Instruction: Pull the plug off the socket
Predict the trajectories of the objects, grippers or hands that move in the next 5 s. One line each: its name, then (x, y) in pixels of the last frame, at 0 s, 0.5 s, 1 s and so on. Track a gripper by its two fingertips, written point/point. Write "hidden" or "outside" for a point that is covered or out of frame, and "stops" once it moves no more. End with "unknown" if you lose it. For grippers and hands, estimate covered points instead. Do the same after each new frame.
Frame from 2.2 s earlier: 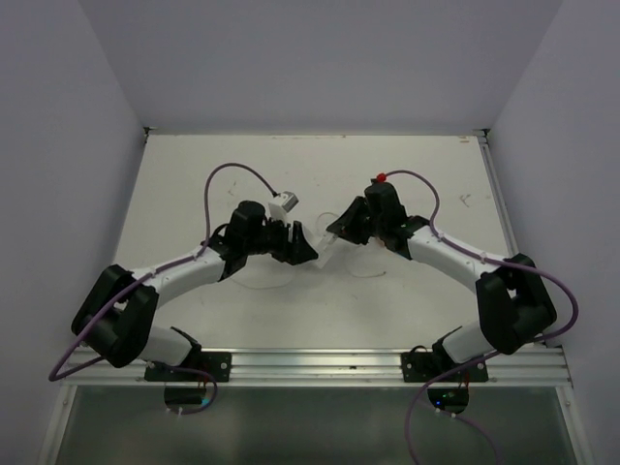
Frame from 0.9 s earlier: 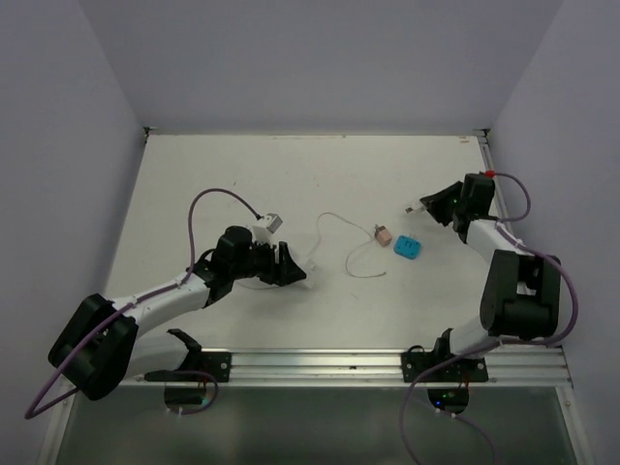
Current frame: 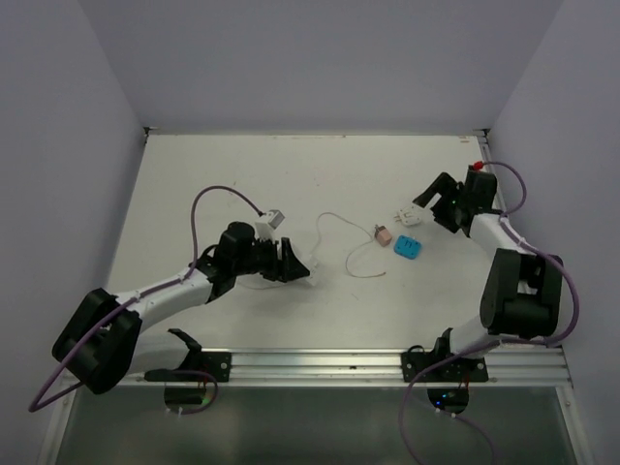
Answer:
white cube socket: (309, 270) (324, 239) (322, 237) (320, 235) (319, 234) (319, 233) (318, 238) stops
robot's left gripper: (295, 268)/(308, 271) (309, 239)/(322, 242) (309, 234)/(323, 235) (310, 237)/(323, 237) (313, 238)/(325, 237) (313, 239)/(326, 238) (306, 226)/(323, 223) (300, 222)/(320, 218) (302, 236)/(318, 230) (311, 237)/(317, 235) (306, 233)/(312, 231)
robot's right gripper: (414, 201)/(435, 217) (361, 217)/(390, 209) (333, 250)/(354, 227) (318, 258)/(337, 232) (317, 250)/(331, 232) (319, 250)/(332, 233) (325, 258)/(338, 241) (329, 265)/(342, 248) (328, 264)/(341, 247) stops

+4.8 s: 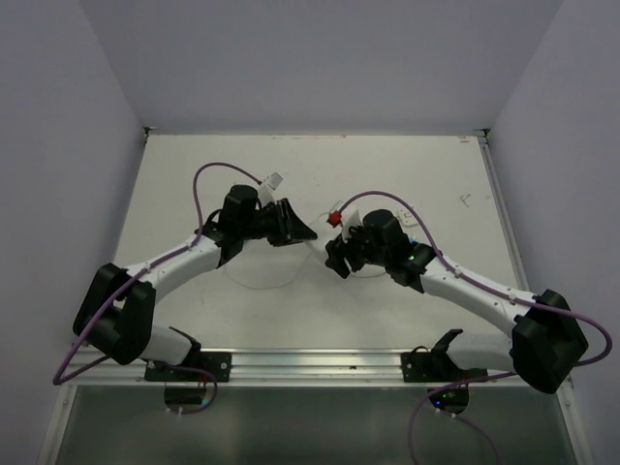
white cube socket: (321, 242) (319, 238) (314, 234) (337, 265) (338, 265) hidden (349, 244) hidden (458, 206) (456, 210) (452, 216)
white charger plug: (314, 233) (304, 227) (286, 207) (239, 171) (257, 191) (269, 207) stops
robot's left gripper: (309, 236)/(315, 234) (298, 225)/(304, 223) (283, 210)/(289, 207) (223, 160)/(230, 155) (252, 192)/(258, 187) (265, 206)/(270, 201) (251, 208)/(272, 194) (210, 176)/(240, 168) (195, 198)/(229, 192) stops
robot's right gripper: (327, 262)/(340, 246) (320, 254)/(333, 237) (309, 243)/(322, 225) (334, 279)/(347, 264) (335, 278)/(350, 264) (337, 271)/(353, 257) (338, 259)/(355, 247) (394, 210)/(416, 210) (448, 200)/(469, 210) (450, 205)/(470, 215) (444, 206)/(469, 219)

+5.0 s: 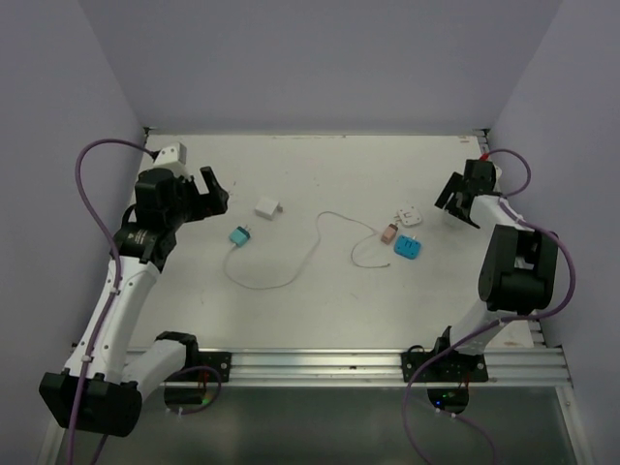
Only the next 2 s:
white cube socket: (452, 216) (451, 233) stops
robot's left gripper: (192, 200)/(226, 194) (177, 189)/(213, 183) (114, 181)/(158, 170) (18, 180)/(72, 160) (37, 185)/(90, 164)
robot's right gripper: (444, 206)/(469, 219) (452, 192)/(483, 209) (501, 165)/(543, 186) (557, 204)/(613, 227) (560, 216)/(617, 236)

